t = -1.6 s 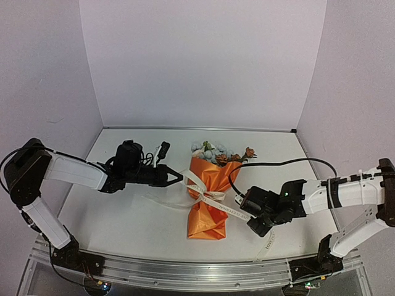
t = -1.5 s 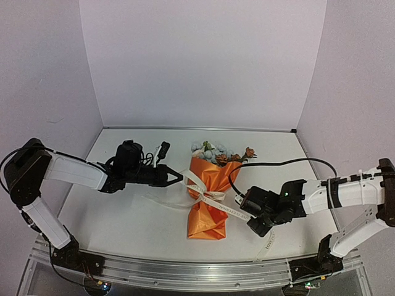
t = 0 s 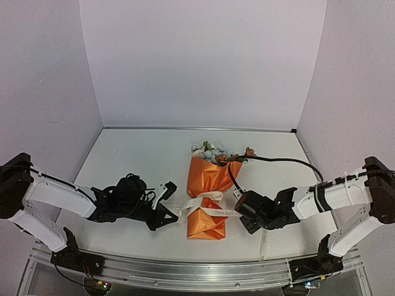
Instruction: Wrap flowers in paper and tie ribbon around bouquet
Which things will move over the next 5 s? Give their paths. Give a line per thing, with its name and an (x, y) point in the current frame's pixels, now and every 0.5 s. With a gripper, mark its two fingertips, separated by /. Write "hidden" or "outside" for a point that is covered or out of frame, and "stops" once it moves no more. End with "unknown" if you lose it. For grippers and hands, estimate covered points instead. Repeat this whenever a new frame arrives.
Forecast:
left gripper: (178, 218)/(178, 220) (181, 214)/(180, 216) (182, 211)/(182, 213) (180, 209)/(179, 211) (178, 207)/(177, 209) (168, 211)/(168, 213) (169, 211)/(168, 214) (186, 188)/(185, 191) (198, 187)/(197, 190) (201, 196)/(200, 199) (201, 195)/(200, 199)
right gripper: (242, 215)/(240, 218) (233, 215)/(232, 218) (225, 215)/(225, 219) (218, 216)/(220, 220) (212, 216)/(215, 220) (220, 211)/(222, 214) (219, 207)/(221, 211) (216, 204)/(217, 208) (213, 203)/(214, 207) stops

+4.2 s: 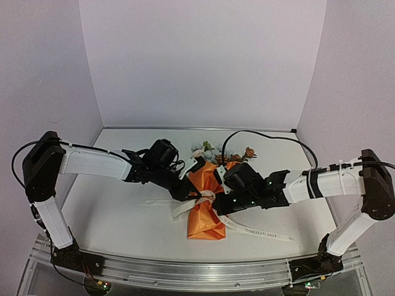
orange-wrapped flower bouquet: (210, 188) (210, 188) (210, 188) (209, 189) (208, 190) (207, 191) (205, 191) stops
cream printed ribbon: (217, 216) (217, 216) (217, 216) (215, 214) (212, 213) (210, 213) (208, 213) (206, 213) stops
left gripper: (201, 194)/(200, 197) (201, 197)/(200, 200) (201, 194)/(199, 197) (202, 192)/(200, 195) (202, 192)/(200, 194) (203, 194)/(202, 193) (204, 196)/(205, 190) (205, 198)/(208, 188) (202, 193)/(205, 188) (198, 187)/(196, 189) (195, 188)/(194, 191)
right gripper: (212, 203)/(213, 207) (212, 203)/(212, 207) (211, 202)/(211, 207) (208, 195)/(208, 199) (205, 193)/(205, 196) (203, 192)/(203, 196) (202, 191)/(201, 197) (200, 190)/(199, 196) (197, 191)/(196, 196) (194, 192)/(193, 195) (194, 190)/(193, 194)

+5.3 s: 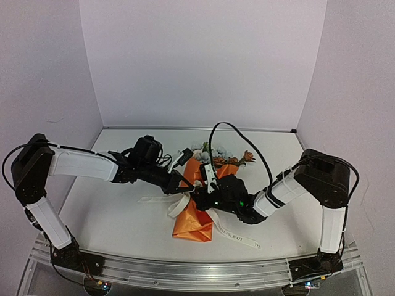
left gripper: (195, 187)/(194, 190) (194, 189)/(192, 191) (193, 190)/(191, 193) (193, 185)/(191, 188) (185, 175)/(183, 178) (184, 175)/(183, 178) (187, 180)/(185, 183) (190, 184)/(188, 188) (190, 186)/(187, 190) (188, 187)/(186, 191) (192, 186)/(190, 189)

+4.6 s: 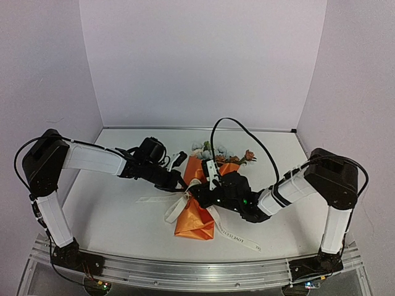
orange-wrapped flower bouquet: (204, 188) (204, 188) (204, 188) (203, 188) (203, 188) (203, 188) (204, 188) (207, 189) (212, 192) (215, 193) (216, 194)
cream printed ribbon: (201, 212) (202, 212) (204, 213) (204, 214) (203, 213) (203, 212) (203, 212) (205, 212) (211, 210) (214, 212) (217, 214)
left gripper: (188, 187)/(186, 191) (193, 186)/(191, 188) (195, 186)/(193, 189) (195, 188)/(194, 191) (198, 186)/(196, 189) (201, 182)/(199, 184) (200, 182)/(198, 185) (197, 183)/(195, 186) (192, 185)/(190, 188) (194, 191)/(192, 193) (198, 198)/(196, 200)
right gripper: (189, 188)/(189, 191) (196, 191)/(196, 194) (189, 199)/(188, 202) (183, 203)/(182, 206) (180, 205)/(179, 208) (178, 204)/(178, 207) (180, 203)/(180, 206) (194, 207)/(194, 210) (212, 212)/(213, 215) (228, 215)/(229, 220) (244, 219)/(245, 224)

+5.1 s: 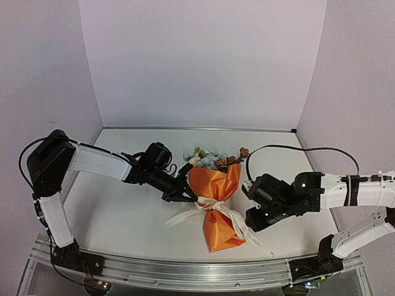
orange-wrapped flower bouquet: (216, 194) (216, 194) (216, 194) (216, 194) (216, 194) (216, 194) (216, 194) (214, 194) (210, 194) stops
cream printed ribbon: (217, 215) (217, 215) (217, 214) (217, 214) (217, 214) (216, 213) (216, 212) (213, 211) (207, 208) (203, 206) (202, 205)
left gripper: (198, 199)/(197, 201) (199, 199)/(197, 202) (198, 200)/(196, 202) (197, 202)/(195, 205) (194, 203)/(193, 206) (188, 203)/(186, 206) (181, 203)/(180, 205) (175, 203)/(173, 205) (167, 202)/(166, 205) (161, 202)/(160, 204) (156, 198)/(155, 200)
right gripper: (246, 220)/(247, 224) (242, 225)/(245, 233) (238, 228)/(243, 237) (237, 229)/(241, 238) (237, 225)/(241, 233) (239, 216)/(242, 224) (240, 207)/(242, 214) (239, 204)/(241, 209) (236, 202)/(237, 208) (235, 202)/(235, 207) (239, 204)/(239, 210)

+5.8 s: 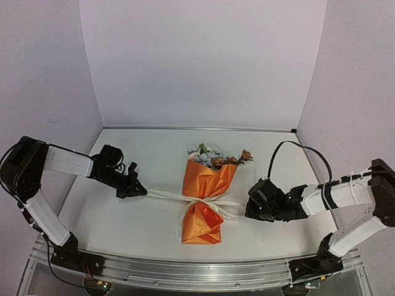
left gripper: (147, 192)/(147, 194) (145, 189)/(144, 192) (143, 190)/(142, 192) (143, 194)/(142, 196) (142, 190)/(137, 194) (149, 182)/(144, 186) (166, 204)/(165, 206) (176, 217)/(174, 220) (180, 217)/(178, 219) (183, 214)/(180, 216) (185, 210)/(183, 213)
right gripper: (247, 207)/(245, 215) (251, 208)/(249, 215) (251, 208)/(249, 213) (250, 212)/(248, 217) (253, 216)/(253, 221) (248, 203)/(250, 210) (227, 195)/(233, 201) (218, 194)/(225, 201) stops

